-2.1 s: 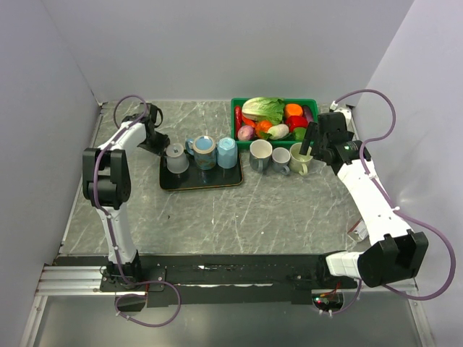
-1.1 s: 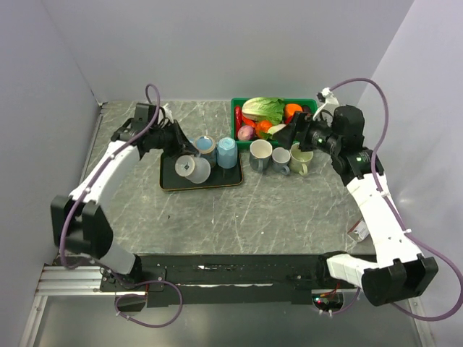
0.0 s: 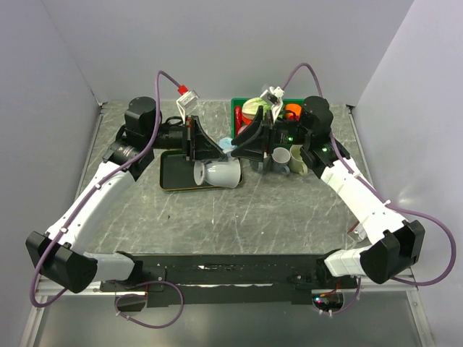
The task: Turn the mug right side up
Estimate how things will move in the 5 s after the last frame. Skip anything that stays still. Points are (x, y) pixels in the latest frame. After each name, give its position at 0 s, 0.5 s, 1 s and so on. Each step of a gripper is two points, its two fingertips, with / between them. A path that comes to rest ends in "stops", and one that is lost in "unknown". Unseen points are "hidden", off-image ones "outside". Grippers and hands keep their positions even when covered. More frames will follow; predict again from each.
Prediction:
pale grey footed mug: (218, 173) (219, 174) (233, 171) (290, 170) (322, 183) (328, 179) (327, 174) stops
robot's left gripper: (226, 155)/(226, 156) (227, 157)/(227, 157) (220, 147)/(230, 154) (198, 135)/(218, 137) (196, 137)/(216, 139) (195, 139)/(215, 142) (198, 141)/(217, 144) (198, 142)/(218, 144) (198, 144)/(217, 147) (188, 146)/(208, 146) (180, 144)/(201, 141)
robot's right gripper: (230, 153)/(231, 142) (227, 157)/(227, 157) (238, 153)/(239, 151) (290, 161)/(292, 158) (314, 177)/(315, 175) (317, 173)/(318, 171) (315, 172)/(317, 167) (307, 182)/(315, 164) (302, 172)/(317, 155) (317, 134)/(342, 142) (327, 168)/(338, 180)

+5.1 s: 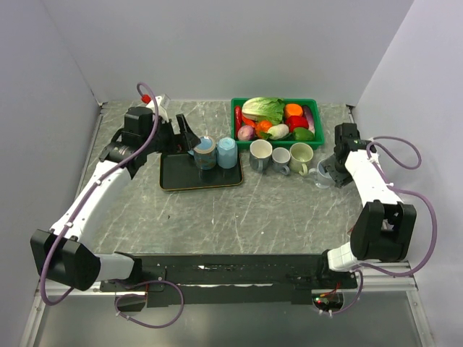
pale grey footed mug: (326, 173) (326, 168) (326, 162) (325, 159) (325, 159) (325, 159) (325, 159) (325, 159) (325, 159) (325, 159) hidden
blue butterfly mug with yellow inside: (204, 153) (204, 153) (204, 153) (204, 153) (204, 153) (204, 153) (203, 154) (200, 161) (200, 167) (213, 168) (223, 171)
robot's left gripper: (178, 143)/(199, 140) (176, 144)/(197, 140) (175, 145)/(196, 140) (175, 148)/(196, 146) (171, 141)/(191, 129) (183, 150)/(192, 135) (192, 147)/(194, 142) (196, 148)/(199, 145) (200, 152)/(203, 150) (217, 152)/(219, 153) (227, 150)/(228, 151)
robot's right gripper: (328, 173)/(337, 186) (327, 179)/(334, 189) (329, 176)/(335, 185) (331, 166)/(342, 183) (340, 158)/(354, 176) (343, 160)/(357, 177) (343, 163)/(358, 180) (339, 162)/(354, 178) (301, 139)/(314, 150) (251, 149)/(261, 151) (236, 156)/(245, 152)

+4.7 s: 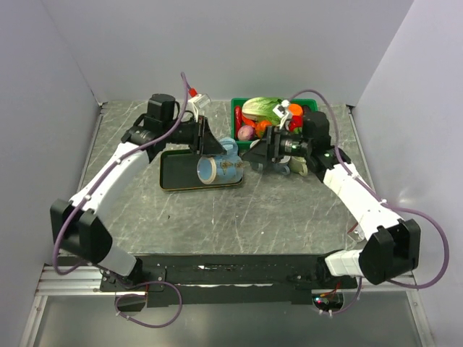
blue butterfly mug with yellow inside: (220, 168) (224, 172) (227, 174) (244, 178) (283, 188) hidden (346, 181) (344, 183) stops
robot's left gripper: (224, 150)/(226, 151) (229, 153)/(230, 155) (229, 156)/(230, 157) (227, 149)/(235, 159) (204, 128)/(220, 141) (203, 126)/(220, 136) (203, 125)/(220, 133) (202, 127)/(219, 135) (202, 128)/(219, 136) (201, 129)/(218, 136) (196, 138)/(215, 144)
robot's right gripper: (242, 157)/(250, 155) (235, 156)/(244, 150) (234, 155)/(234, 154) (244, 161)/(247, 157) (281, 172)/(283, 167) (310, 183)/(311, 179) (332, 175)/(332, 171) (330, 178)/(331, 174) (328, 180)/(331, 171) (327, 191)/(336, 170) (327, 174)/(349, 160)

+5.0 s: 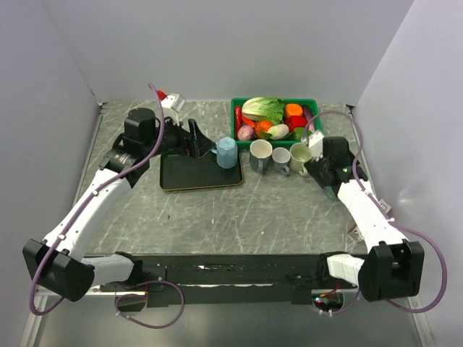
robot's left gripper: (196, 138)/(215, 144) (191, 143)/(211, 144) (190, 148)/(211, 147) (189, 146)/(210, 145) (193, 146)/(213, 144) (195, 146)/(215, 143) (196, 146)/(215, 133) (199, 151)/(211, 132) (209, 155)/(216, 142) (217, 146)/(220, 143) (222, 145)/(223, 144)
robot's right gripper: (327, 176)/(348, 162) (332, 166)/(353, 178) (332, 201)/(337, 209) (346, 194)/(351, 201) (352, 188)/(357, 194) (362, 187)/(369, 197) (365, 171)/(376, 187) (365, 162)/(377, 178) (360, 163)/(372, 179) (358, 168)/(371, 183) (355, 167)/(367, 182)

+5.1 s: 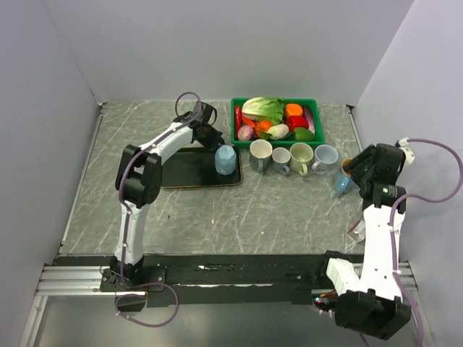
light blue faceted mug: (226, 160) (221, 165) (227, 166) (231, 169) (231, 174) (237, 174) (270, 172) (302, 188) (311, 190) (318, 191) (323, 185)
robot's left gripper: (224, 147)/(224, 146) (227, 150)/(228, 149) (237, 151)/(238, 151) (241, 155)/(241, 156) (241, 160)/(241, 161) (240, 159)/(241, 166) (223, 148)/(235, 159) (211, 156)/(225, 165) (206, 159)/(221, 169) (205, 157)/(219, 167) (204, 155)/(218, 166)
robot's right gripper: (349, 164)/(362, 178) (293, 156)/(307, 162) (259, 154)/(269, 154) (249, 156)/(254, 148) (241, 160)/(243, 152) (242, 159)/(243, 156) (269, 162)/(271, 159) (294, 182)/(295, 178) (301, 186)/(301, 183) (308, 189)/(308, 186) (312, 183)/(311, 180)

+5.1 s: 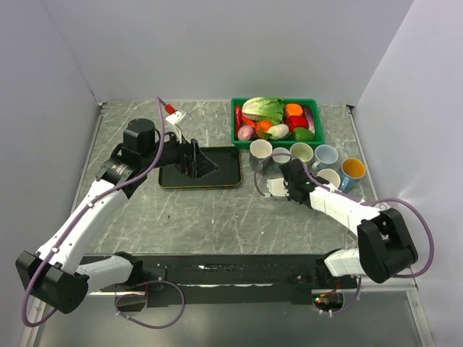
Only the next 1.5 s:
robot's left gripper: (204, 155)/(218, 167) (205, 155)/(219, 166) (205, 156)/(219, 166) (194, 157)/(211, 164)
robot's right gripper: (311, 184)/(311, 181) (310, 191)/(310, 188) (309, 200)/(308, 186) (293, 186)/(305, 163)

